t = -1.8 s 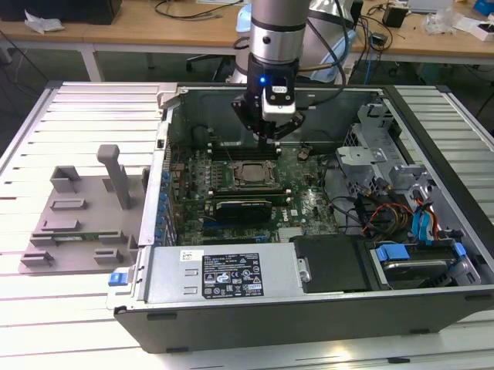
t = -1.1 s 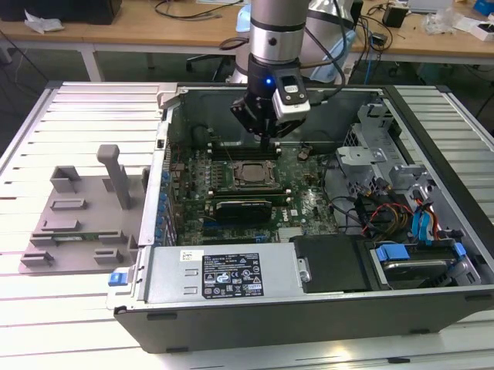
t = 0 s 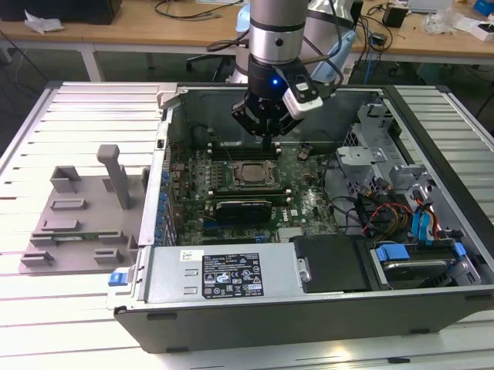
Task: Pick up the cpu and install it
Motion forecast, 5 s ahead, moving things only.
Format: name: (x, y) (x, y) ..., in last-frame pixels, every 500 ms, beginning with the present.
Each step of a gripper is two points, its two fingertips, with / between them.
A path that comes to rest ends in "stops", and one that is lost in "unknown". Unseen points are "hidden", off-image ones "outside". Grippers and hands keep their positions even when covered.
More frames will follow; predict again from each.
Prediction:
gripper: (265, 152)/(265, 152) (266, 151)/(265, 151) (266, 151)/(266, 151) (266, 151)/(266, 151) (264, 151)/(264, 151) (263, 149)/(263, 149) (257, 149)/(257, 149) (245, 149)/(244, 149) (236, 149)/(236, 149) (232, 150)/(232, 150) (227, 150)/(226, 150)

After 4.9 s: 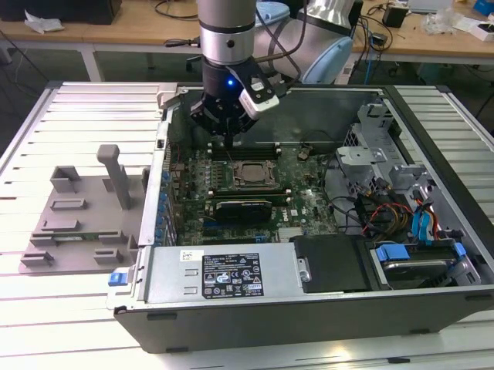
thin metal CPU socket lever: (227, 150) (227, 150) (227, 150) (227, 150) (228, 150) (230, 150) (232, 149) (236, 149) (241, 150) (247, 154) (249, 155)
gripper: (228, 150)/(227, 150) (220, 149)/(219, 149) (216, 147)/(215, 147) (215, 144)/(214, 144) (217, 144)/(217, 144) (222, 144)/(222, 144) (226, 144)/(226, 144) (230, 144)/(230, 144) (234, 144)/(234, 144) (238, 144)/(238, 144) (239, 144)/(239, 144)

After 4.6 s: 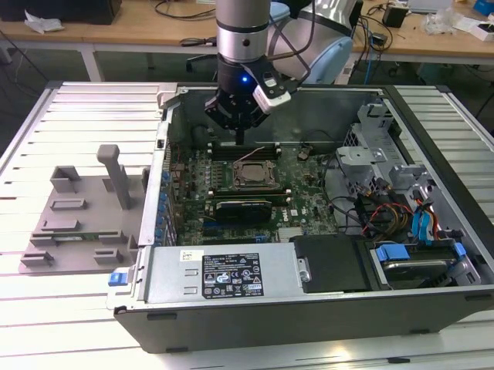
gripper: (239, 144)/(238, 144) (239, 144)/(239, 144) (239, 146)/(239, 146) (239, 150)/(239, 150) (239, 153)/(239, 153) (242, 155)/(242, 155) (244, 156)/(244, 156) (246, 157)/(246, 157) (249, 158)/(249, 158) (254, 159)/(254, 159) (257, 160)/(257, 160)

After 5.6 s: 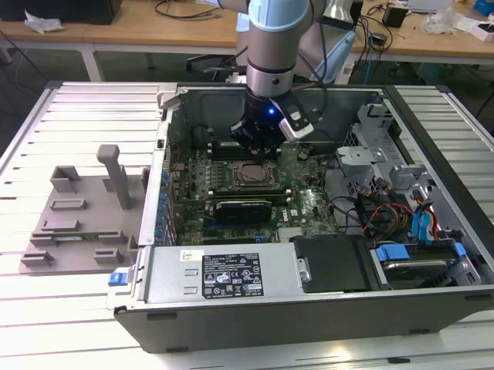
gripper: (259, 161)/(258, 161) (260, 162)/(260, 162) (260, 163)/(260, 163) (260, 163)/(260, 163) (260, 161)/(260, 161) (260, 160)/(260, 160) (261, 158)/(261, 158) (262, 165)/(262, 165) (263, 171)/(263, 171) (263, 169)/(263, 169) (264, 164)/(264, 164)

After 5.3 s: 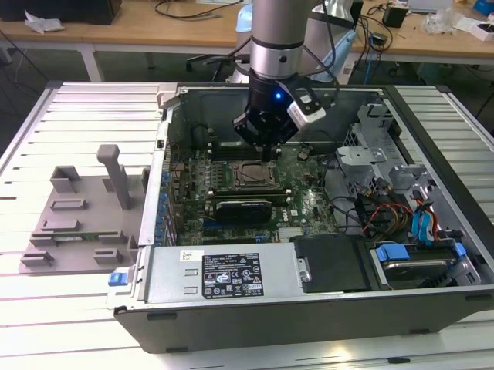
gripper: (264, 161)/(264, 161) (265, 157)/(265, 157) (266, 153)/(265, 153) (266, 149)/(266, 149) (267, 142)/(267, 142) (267, 142)/(267, 142) (267, 142)/(267, 142) (267, 142)/(267, 142) (266, 136)/(266, 136) (266, 136)/(266, 136) (267, 142)/(267, 142)

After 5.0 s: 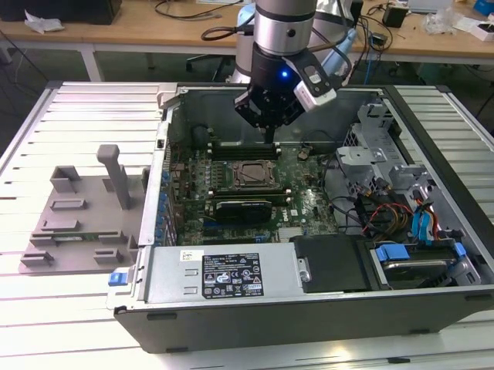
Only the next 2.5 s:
gripper: (267, 142)/(267, 142) (268, 148)/(268, 148) (269, 150)/(268, 150) (269, 153)/(269, 153) stops

